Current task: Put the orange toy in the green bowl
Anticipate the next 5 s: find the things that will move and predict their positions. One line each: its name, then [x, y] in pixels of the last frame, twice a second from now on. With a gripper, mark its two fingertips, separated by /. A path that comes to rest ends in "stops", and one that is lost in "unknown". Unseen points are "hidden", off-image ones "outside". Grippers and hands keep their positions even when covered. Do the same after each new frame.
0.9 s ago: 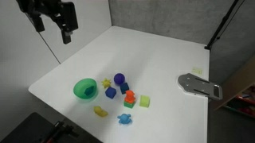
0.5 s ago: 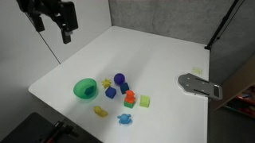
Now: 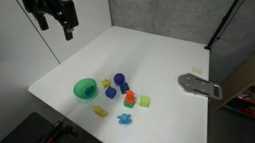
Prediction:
orange toy: [130, 97] [130, 97] [130, 97] [130, 97] [130, 97] [130, 97] [130, 97] [130, 97] [130, 97] [129, 95] [123, 82]
gripper: [69, 41]/[46, 31] [79, 38]/[61, 33] [99, 52]/[83, 47] [119, 68]/[104, 62] [129, 81]/[116, 73] [132, 93]/[120, 85] [135, 95]/[124, 88] [136, 96]/[125, 89] [135, 98]/[125, 91] [132, 95]/[126, 91] [126, 81]/[120, 79]

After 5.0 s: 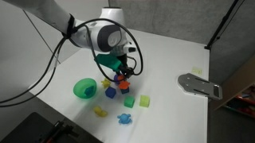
orange toy: [123, 82] [109, 73] [93, 75] [87, 80] [80, 85] [82, 85] [83, 86] stops
gripper: [126, 81]/[120, 79] [111, 70]/[105, 68] [94, 73]/[88, 71] [83, 81]/[77, 79] [83, 83]/[77, 82] [89, 80]/[78, 77] [95, 73]/[84, 69] [104, 65]/[92, 61] [109, 53]/[95, 49] [108, 37]/[91, 31] [88, 29]/[71, 22]

